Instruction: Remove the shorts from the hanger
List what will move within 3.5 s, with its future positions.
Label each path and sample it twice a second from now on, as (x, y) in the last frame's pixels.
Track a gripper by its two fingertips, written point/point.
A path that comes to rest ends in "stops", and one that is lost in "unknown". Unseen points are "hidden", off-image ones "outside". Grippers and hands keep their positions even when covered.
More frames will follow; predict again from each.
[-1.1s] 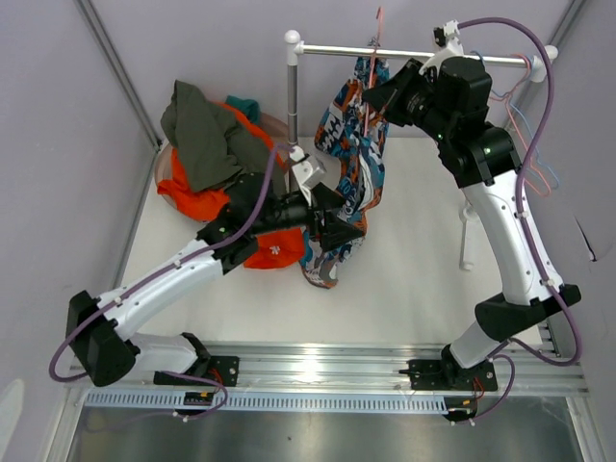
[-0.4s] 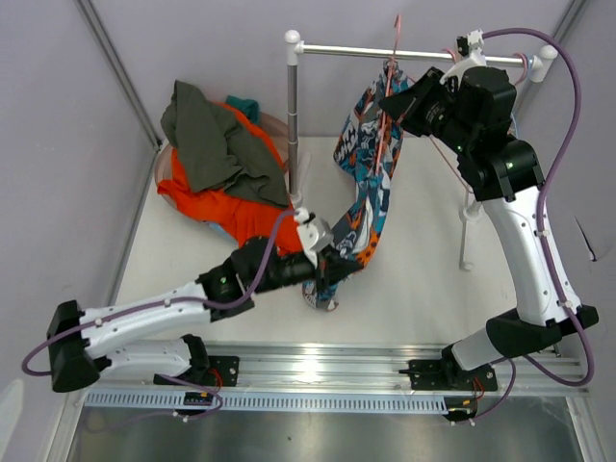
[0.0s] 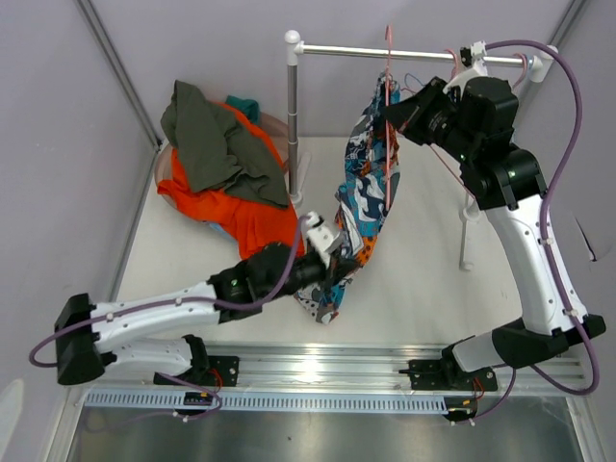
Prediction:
patterned blue and orange shorts: (360, 197) (350, 203) (316, 213) (245, 197) (197, 164) (210, 181) (204, 177) (200, 173)
pink wire hanger: (389, 123) (400, 141) (397, 124) (398, 108) (401, 114) (400, 127) stops
robot's left gripper: (358, 260)/(358, 260) (353, 161)/(353, 161) (306, 203)/(306, 203) (198, 79)/(198, 79) (174, 43)/(177, 42) (193, 107)/(226, 100) (157, 112)/(199, 107) (186, 218)/(221, 221)
robot's right gripper: (385, 110)/(385, 110) (412, 140)/(412, 140) (388, 118)/(388, 118) (400, 96)/(400, 96) (395, 114)/(395, 115) (391, 105)/(409, 126) (414, 115)/(437, 135) (438, 210)/(469, 208)

